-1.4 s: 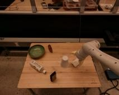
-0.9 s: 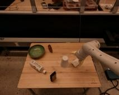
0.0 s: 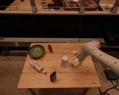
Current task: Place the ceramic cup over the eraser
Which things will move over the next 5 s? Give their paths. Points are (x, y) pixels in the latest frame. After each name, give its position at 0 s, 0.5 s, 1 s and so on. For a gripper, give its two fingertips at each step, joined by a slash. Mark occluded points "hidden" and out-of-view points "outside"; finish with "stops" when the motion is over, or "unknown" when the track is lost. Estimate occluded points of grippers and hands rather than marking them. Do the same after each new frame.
robot's right gripper: (78, 64)/(70, 54) (78, 64)/(70, 54) (78, 64)/(70, 54) (78, 64)/(70, 54) (78, 64)/(70, 54) (78, 64)/(69, 54) (75, 61)/(65, 52) (74, 59)/(63, 52) (69, 61)/(58, 55) (68, 62)/(57, 57) (68, 62)/(57, 57)

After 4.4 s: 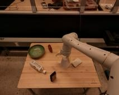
white ceramic cup: (65, 62) (65, 62) (65, 62) (63, 61) (61, 63) (59, 66) (57, 69) (54, 72) (52, 75) (53, 74) (54, 74)
robot's right gripper: (68, 62)/(56, 57) (68, 62)/(57, 56) (66, 63)/(59, 59) (62, 60)/(61, 60) (59, 61)/(58, 61) (58, 63)/(57, 63) (57, 68)/(56, 68) (51, 71)/(50, 71) (50, 74)/(49, 74) (50, 73)/(49, 73) (54, 73)/(47, 73)

